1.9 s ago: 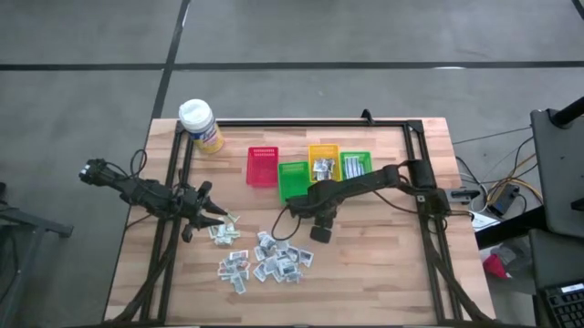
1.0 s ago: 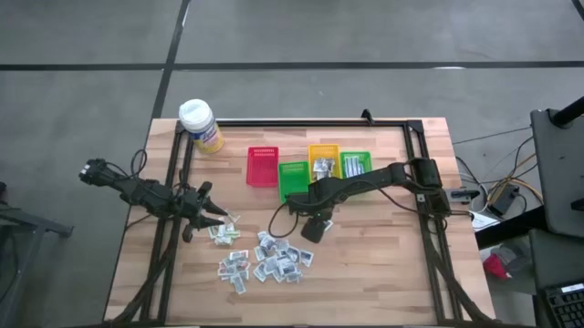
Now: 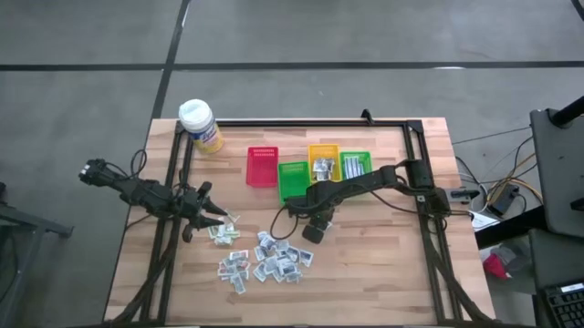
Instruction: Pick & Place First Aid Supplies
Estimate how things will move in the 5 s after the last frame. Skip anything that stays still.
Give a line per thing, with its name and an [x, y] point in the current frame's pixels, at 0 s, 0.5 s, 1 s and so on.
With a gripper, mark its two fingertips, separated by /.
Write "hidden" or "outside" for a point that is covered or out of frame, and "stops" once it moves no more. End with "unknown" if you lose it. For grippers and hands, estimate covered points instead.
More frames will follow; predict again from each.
small white packet: [326, 223] hidden hidden hidden [323, 169] [324, 166] hidden hidden hidden hidden hidden
robot's right gripper: [321, 225]/[322, 222] [318, 224]/[318, 224] [315, 209]/[315, 209] [320, 169]/[320, 169] [321, 153]/[321, 153] [321, 153]/[321, 153] [320, 159]/[320, 159] [321, 166]/[321, 166] [321, 167]/[321, 167] [322, 168]/[323, 163] [326, 169]/[326, 162]

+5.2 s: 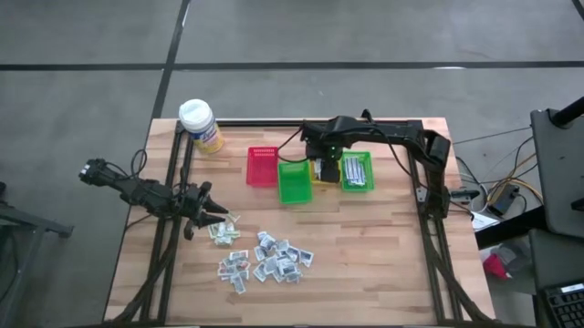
robot's right gripper: [325, 167]/[326, 161] [324, 166]/[324, 161] [319, 188]/[319, 185] [305, 215]/[305, 213] [292, 233]/[291, 230] [295, 245]/[295, 243] [303, 267]/[302, 261] [304, 272]/[302, 263] [305, 272]/[302, 261] [305, 271]/[304, 260] [303, 264]/[302, 254]

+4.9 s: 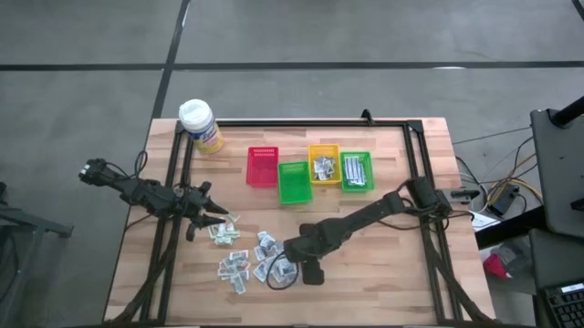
robot's right gripper: [303, 266]/[302, 255] [310, 257]/[310, 248] [309, 253]/[310, 247] [310, 250]/[311, 247] [310, 252]/[310, 251] [308, 254]/[308, 254] [304, 240]/[304, 239] [311, 207]/[311, 207] [311, 184]/[311, 184] [321, 166]/[321, 166] [322, 159]/[322, 159]

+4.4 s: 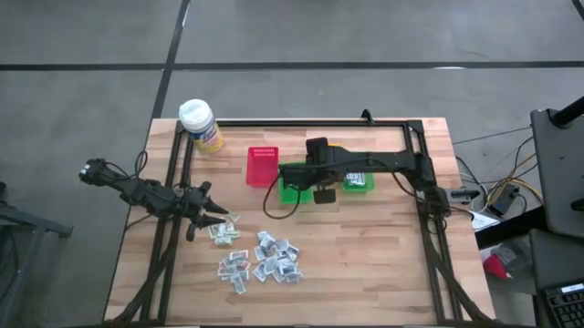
robot's right gripper: [319, 168]/[319, 168] [322, 160]/[322, 160] [321, 162]/[321, 162] [322, 167]/[322, 167] [319, 169]/[319, 169] [321, 170]/[319, 165] [321, 168]/[320, 160] [313, 175]/[314, 169] [308, 196]/[308, 191] [309, 219]/[308, 215] [299, 243]/[298, 239]

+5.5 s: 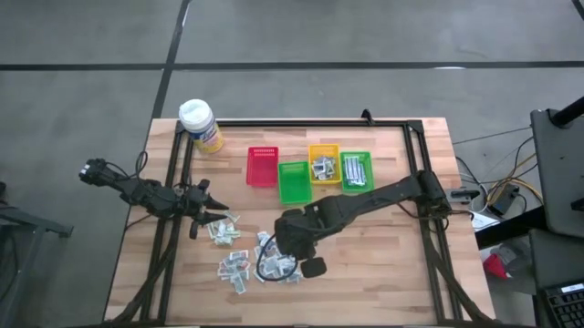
robot's right gripper: [293, 256]/[291, 252] [297, 256]/[294, 249] [299, 259]/[294, 250] [299, 260]/[293, 251] [296, 258]/[290, 250] [299, 256]/[295, 247] [305, 253]/[303, 246] [305, 248]/[304, 245] [307, 246]/[307, 246] [311, 248]/[311, 248] [316, 253]/[316, 253]

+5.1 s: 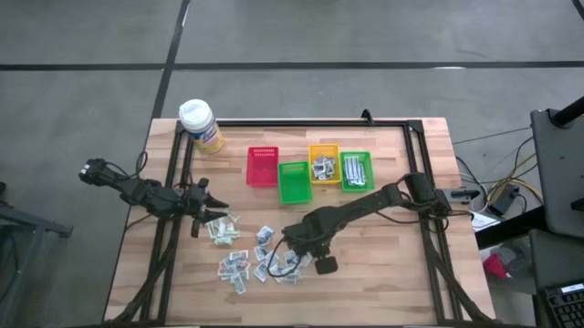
robot's right gripper: [316, 254]/[316, 254] [322, 255]/[322, 255] [328, 253]/[328, 253] [326, 257]/[326, 257] [312, 235]/[312, 235] [309, 204]/[309, 203] [310, 176]/[310, 176] [316, 154]/[316, 154] [323, 158]/[323, 157] [323, 167]/[323, 167] [321, 173]/[321, 173]

